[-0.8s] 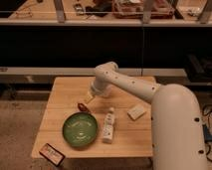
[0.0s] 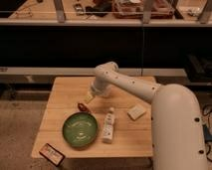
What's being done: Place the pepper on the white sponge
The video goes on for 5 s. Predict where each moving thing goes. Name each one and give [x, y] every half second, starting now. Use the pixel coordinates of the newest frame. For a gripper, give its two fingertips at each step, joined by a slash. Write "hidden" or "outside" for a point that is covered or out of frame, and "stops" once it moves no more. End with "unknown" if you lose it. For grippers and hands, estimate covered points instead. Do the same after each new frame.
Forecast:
robot's right gripper: [97, 95]/[86, 103] [97, 95]/[86, 103] [97, 95]/[86, 103] [96, 94]/[84, 102] [89, 90]/[77, 98] [87, 93]/[76, 102] [86, 95]/[74, 104] [86, 98]/[74, 108] [86, 99]/[75, 109] [85, 101]/[74, 110] [82, 104]/[77, 108]

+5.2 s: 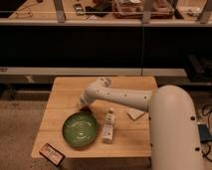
dark red pepper: [85, 109] [101, 99] [113, 99] [123, 105] [134, 111] [133, 107] [137, 109] [139, 111] stops
robot's right gripper: [81, 105]/[79, 106] [90, 94]/[88, 95] [111, 90]/[110, 91] [121, 99]/[119, 100] [127, 104]/[126, 104] [127, 100]/[125, 101] [130, 101]/[129, 102] [132, 104]/[131, 105] [132, 104]/[131, 105] [135, 103]/[128, 107] [139, 100]/[125, 109]

